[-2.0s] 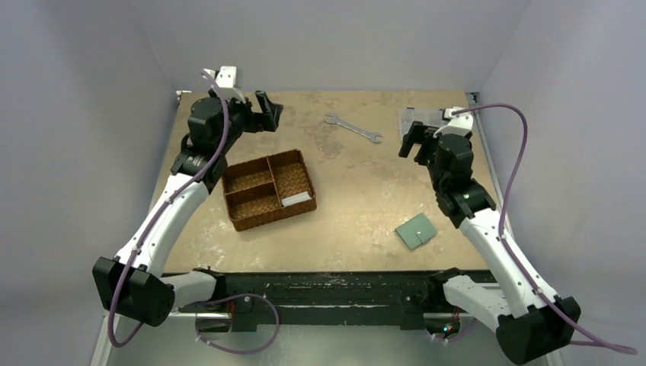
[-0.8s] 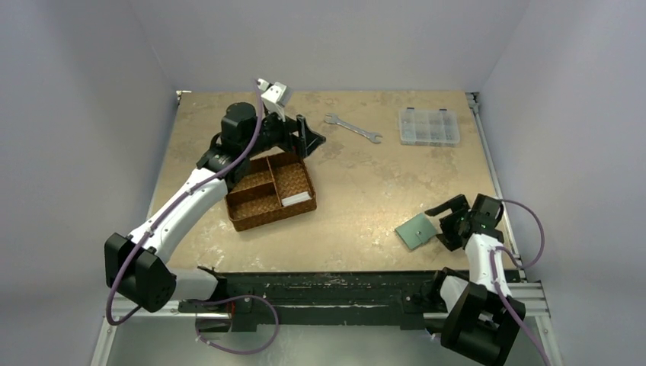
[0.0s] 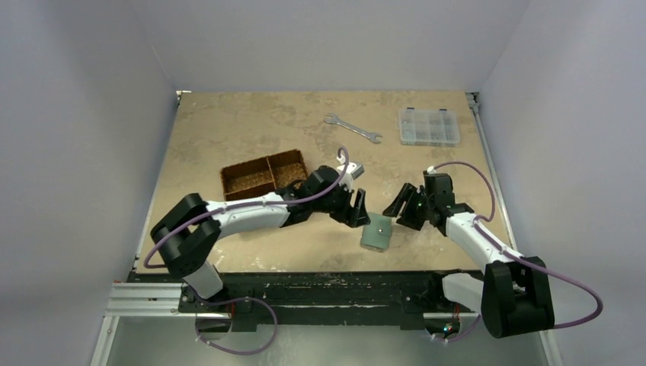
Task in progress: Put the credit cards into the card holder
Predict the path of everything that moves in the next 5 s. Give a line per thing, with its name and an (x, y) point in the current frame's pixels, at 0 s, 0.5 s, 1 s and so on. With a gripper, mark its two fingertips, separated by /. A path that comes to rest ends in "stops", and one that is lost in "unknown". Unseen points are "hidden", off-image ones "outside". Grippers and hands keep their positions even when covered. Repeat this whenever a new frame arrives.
green card holder: (376, 232) (370, 232) (368, 228) (367, 225) (362, 222) (358, 221) (358, 218) (361, 219) (363, 220) hidden (368, 209)
robot's left gripper: (356, 213)/(369, 220) (354, 231)/(364, 233) (359, 230)/(363, 230) (359, 222)/(361, 223) (354, 222)/(356, 222) (349, 219)/(351, 219) (349, 216)/(351, 216) (353, 212)/(355, 212) (354, 208)/(376, 220) (354, 216)/(373, 227) (347, 204)/(352, 205)
robot's right gripper: (384, 212)/(397, 220) (380, 231)/(384, 233) (377, 225)/(379, 226) (364, 218)/(381, 221) (361, 220)/(370, 221) (361, 220)/(370, 223) (372, 225)/(372, 225) (387, 225)/(387, 225) (388, 221)/(388, 221) (388, 221)/(388, 221) (398, 223)/(398, 223)

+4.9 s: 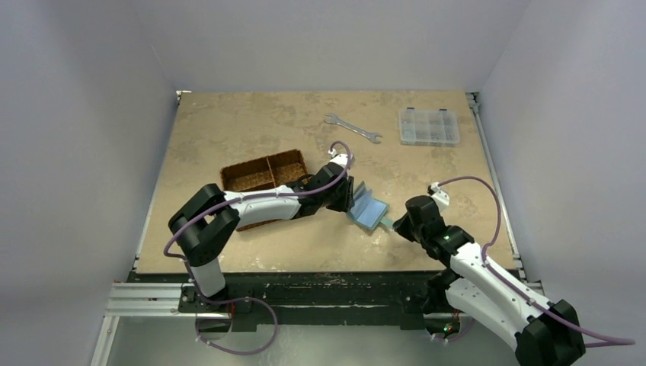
green card holder: (367, 209) (375, 210) (380, 211) (383, 211) (384, 211) (384, 212) (382, 212) (381, 212) (379, 212) stops
robot's left gripper: (348, 202)/(353, 204) (357, 215)/(365, 217) (359, 215)/(369, 217) (363, 214)/(370, 216) (366, 214)/(369, 215) (367, 214)/(368, 214) (365, 213)/(366, 213) (365, 213)/(366, 214) (365, 213)/(365, 213) (354, 198)/(360, 200) (370, 208)/(370, 208)
robot's right gripper: (397, 223)/(397, 223) (395, 207)/(408, 214) (374, 199)/(388, 203) (375, 200)/(394, 206) (371, 203)/(391, 209) (373, 207)/(391, 212) (382, 204)/(401, 213) (373, 207)/(392, 214) (383, 208)/(393, 213) (378, 212)/(383, 213) (378, 213)/(382, 215)

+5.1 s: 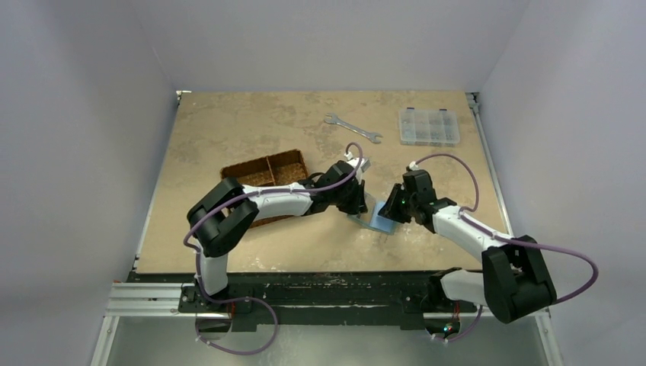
robot's left gripper: (366, 209)/(366, 209) (357, 211)/(358, 211) (365, 211)/(365, 211) (369, 181)/(374, 183) (298, 167)/(321, 174) (284, 176)/(308, 181) (292, 179)/(314, 184) (289, 184)/(311, 188) (290, 181)/(312, 190) (295, 187)/(307, 193) (296, 187)/(309, 193)
robot's right gripper: (380, 212)/(384, 214) (386, 200)/(394, 203) (383, 213)/(387, 215) (377, 185)/(392, 188) (337, 193)/(353, 191) (317, 203)/(330, 206) (315, 202)/(328, 206) (346, 178)/(364, 183) (354, 169)/(373, 166) (358, 174)/(378, 170) (360, 178)/(381, 173)

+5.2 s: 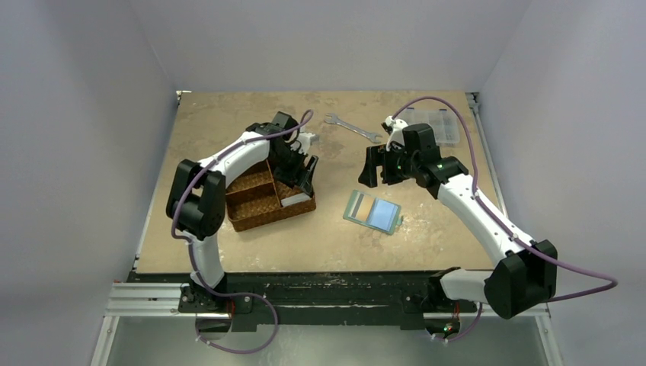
black credit card: (296, 200) (295, 200) (294, 199) (293, 199) (294, 200) (295, 200) (295, 196) (293, 189) (292, 170) (291, 141) (289, 138)
robot's left gripper: (294, 187)/(310, 193) (293, 188)/(310, 193) (293, 188)/(309, 194) (296, 193)/(312, 200) (300, 196)/(308, 200) (302, 196)/(306, 198) (302, 194)/(304, 195) (300, 183)/(300, 183) (295, 164)/(296, 164) (292, 129)/(292, 129) (283, 135)/(283, 135)
robot's right gripper: (360, 178)/(381, 174) (359, 178)/(380, 173) (359, 178)/(380, 174) (359, 178)/(380, 174) (359, 179)/(379, 174) (358, 179)/(379, 174) (358, 179)/(379, 174) (358, 179)/(379, 175) (359, 178)/(379, 174) (354, 157)/(375, 156) (309, 170)/(319, 172)

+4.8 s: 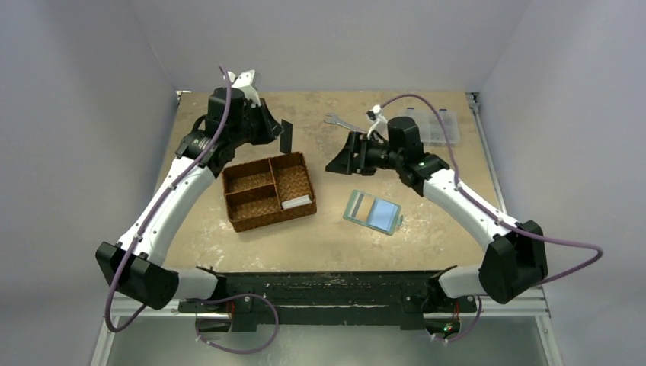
black credit card: (286, 136) (296, 141) (305, 145) (327, 160) (368, 191) (377, 219) (378, 224) (377, 222) (376, 221) (375, 215) (374, 208)
robot's left gripper: (281, 128)/(281, 128) (285, 124)/(285, 124) (295, 137)/(295, 137) (305, 144)/(305, 144) (338, 185)/(345, 185) (363, 198)/(363, 198) (359, 203)/(359, 203) stops
robot's right gripper: (326, 168)/(341, 169) (307, 161)/(309, 165) (312, 159)/(311, 161) (323, 158)/(323, 158) (376, 205)/(376, 205) (384, 230)/(384, 230) (382, 225)/(382, 225) (381, 221)/(381, 221) (380, 224)/(380, 224) (380, 219)/(380, 219) (379, 212)/(379, 212)

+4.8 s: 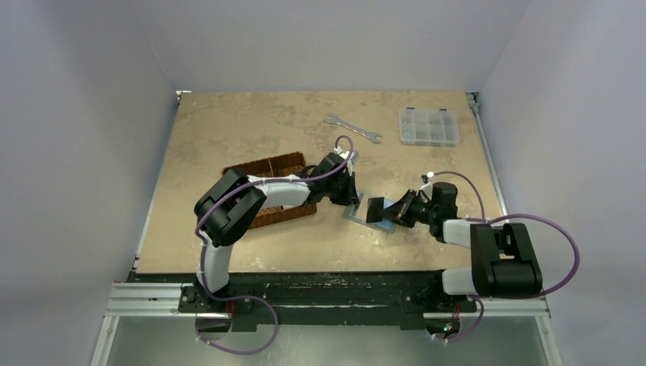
black credit card: (374, 209) (374, 206) (374, 206) (375, 206) (375, 207) (372, 207) (362, 205) stops
robot's left gripper: (358, 203)/(358, 203) (358, 203)/(358, 203) (358, 203)/(358, 203) (358, 204)/(358, 204) (353, 206)/(356, 206) (349, 207)/(349, 207) (350, 206)/(350, 206) (346, 204)/(353, 206) (306, 156)/(325, 160) (293, 178)/(311, 186) (290, 184)/(303, 189)
robot's right gripper: (379, 213)/(379, 213) (379, 209)/(379, 209) (376, 208)/(379, 211) (379, 205)/(386, 209) (374, 207)/(378, 208) (376, 204)/(382, 206) (363, 203)/(369, 204) (366, 200)/(379, 203) (371, 173)/(390, 173) (368, 159)/(388, 159) (367, 158)/(386, 159)

